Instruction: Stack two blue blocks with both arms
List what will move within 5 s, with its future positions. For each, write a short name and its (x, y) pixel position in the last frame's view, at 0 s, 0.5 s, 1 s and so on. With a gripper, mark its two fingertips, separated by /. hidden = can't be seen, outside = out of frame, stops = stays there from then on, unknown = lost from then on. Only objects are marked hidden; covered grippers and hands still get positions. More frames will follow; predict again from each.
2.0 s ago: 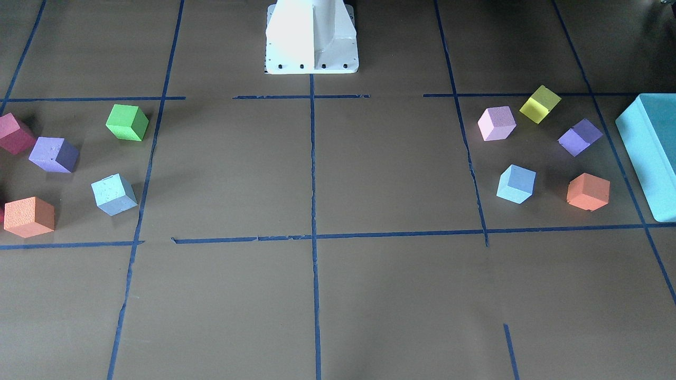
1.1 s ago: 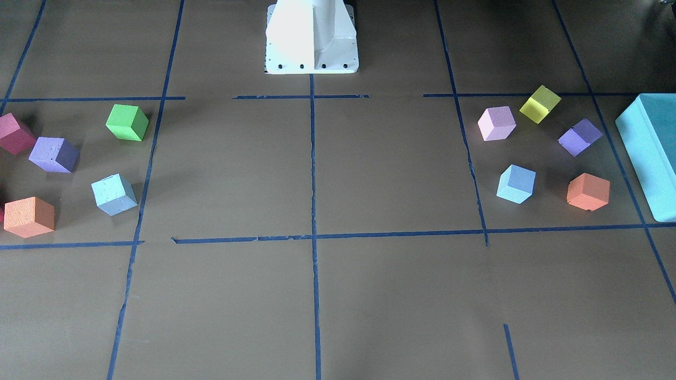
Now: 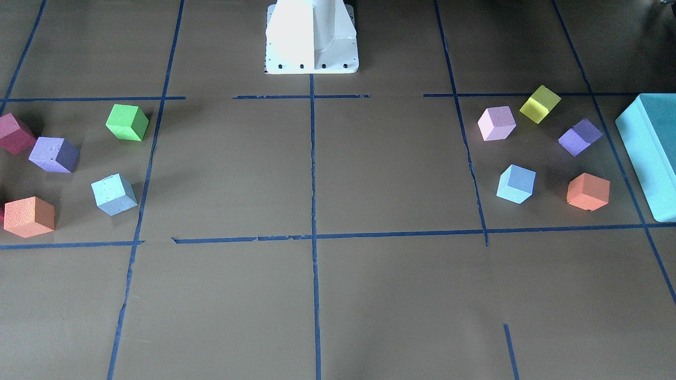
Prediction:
light blue block: (114, 194) (114, 194) (114, 194) (114, 194) (114, 194) (113, 195) (112, 196) (111, 197) (173, 194) (236, 190) (298, 186)
robot's right gripper: outside outside (57, 158)/(10, 178) (99, 174)/(58, 192) (121, 181)/(81, 197) (133, 186)/(95, 202) (136, 188)/(100, 203) (127, 194)/(102, 204) (154, 194)/(127, 202) (259, 189)/(233, 191) (314, 188)/(290, 188)

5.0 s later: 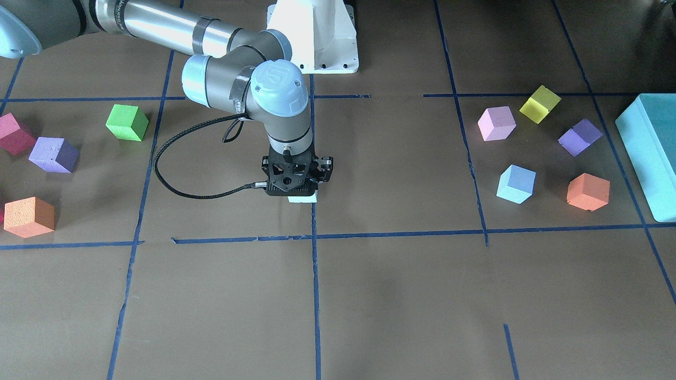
light blue block: (517, 184) (517, 184) (517, 184) (517, 184) (517, 184) (517, 184) (517, 184) (516, 183) (514, 183) (513, 182) (505, 165)
robot's left gripper: outside outside/(650, 125) outside/(644, 125) outside/(644, 125) (659, 136)/(618, 121) (597, 148)/(555, 132) (559, 179)/(521, 164) (541, 186)/(506, 172) (529, 194)/(496, 181) (521, 193)/(500, 185) (515, 175)/(493, 168)
robot's right gripper: (315, 188)/(291, 187) (322, 188)/(299, 187) (327, 188)/(304, 187) (334, 185)/(300, 184) (336, 182)/(298, 182) (322, 174)/(280, 172) (259, 145)/(211, 145) (200, 143)/(147, 145) (166, 146)/(111, 150) (144, 148)/(87, 153) (101, 148)/(43, 155)

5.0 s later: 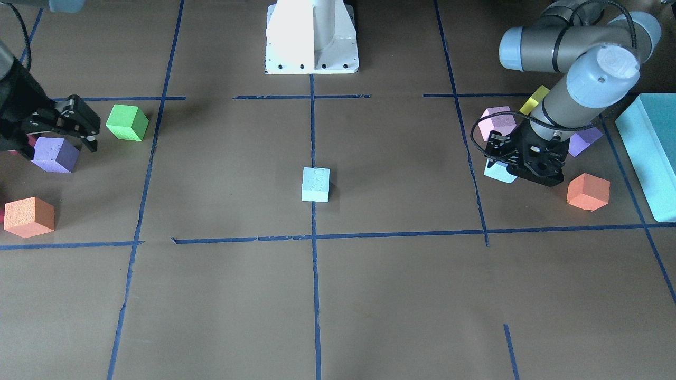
light blue block: (504, 164) (437, 160) (370, 157) (325, 161) (314, 168) (316, 170) stops
robot's left gripper: (513, 173)/(490, 166) (444, 155)/(419, 151) (361, 158)/(336, 155) (333, 167)/(310, 164) (323, 179)/(300, 176) (326, 182)/(304, 180) (328, 182)/(305, 181) (328, 182)/(306, 180) (330, 181)/(307, 180) (336, 179)/(299, 177) (337, 172)/(297, 169)
robot's right gripper: (95, 148)/(37, 155) (0, 149)/outside outside outside outside outside outside outside outside stops

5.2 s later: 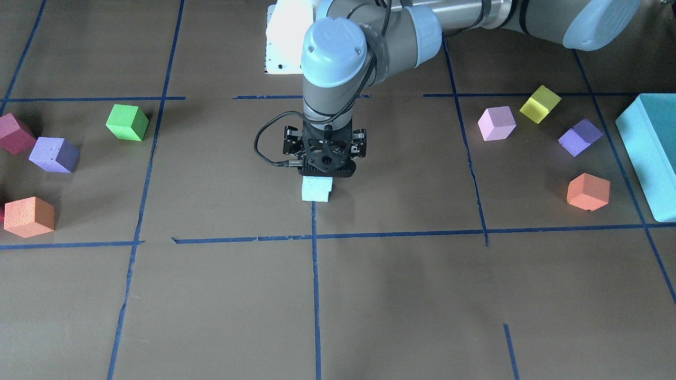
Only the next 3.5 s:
robot's left gripper: (344, 162)/(302, 160) (412, 132)/(367, 129) (533, 138)/(486, 132) (675, 147)/(627, 140) outside outside stops

